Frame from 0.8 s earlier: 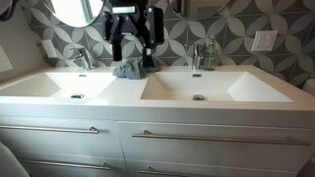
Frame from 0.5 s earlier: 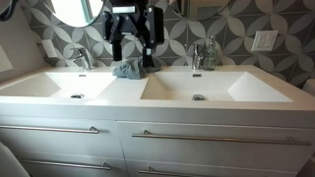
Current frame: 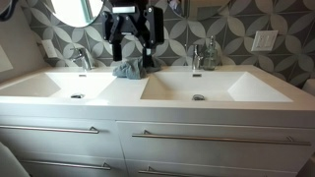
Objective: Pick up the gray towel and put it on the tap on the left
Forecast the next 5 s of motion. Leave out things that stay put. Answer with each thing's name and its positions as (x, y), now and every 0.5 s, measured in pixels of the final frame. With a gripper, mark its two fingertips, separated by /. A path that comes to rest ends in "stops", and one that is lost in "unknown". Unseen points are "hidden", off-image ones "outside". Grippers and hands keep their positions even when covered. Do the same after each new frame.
gray towel: (137, 68) (137, 68) (137, 68) (137, 68) (137, 68) (137, 68) (137, 68) (137, 68) (137, 68) (135, 66) (126, 53)
black robot gripper: (117, 60)/(148, 66) (115, 50)/(141, 52) (113, 39)/(135, 38) (115, 38)/(134, 37) (119, 45)/(137, 43) (123, 51)/(140, 50) (128, 57)/(142, 56) (132, 63)/(143, 62) (136, 64)/(139, 63) (132, 57)/(134, 56) (118, 32)/(120, 31)

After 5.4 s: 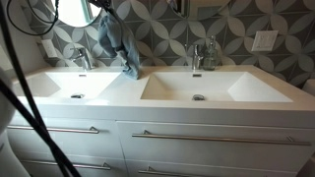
gray towel: (119, 42) (113, 41) (102, 31) (83, 23) (74, 30) (75, 39) (76, 42) (77, 47) (79, 54) stops
black robot gripper: (106, 11)/(109, 10) (102, 8)/(105, 7) outside outside outside (62, 9)/(65, 8) (61, 13)/(64, 12) (63, 23)/(65, 22) (65, 35)/(68, 34) (60, 35)/(72, 32) outside

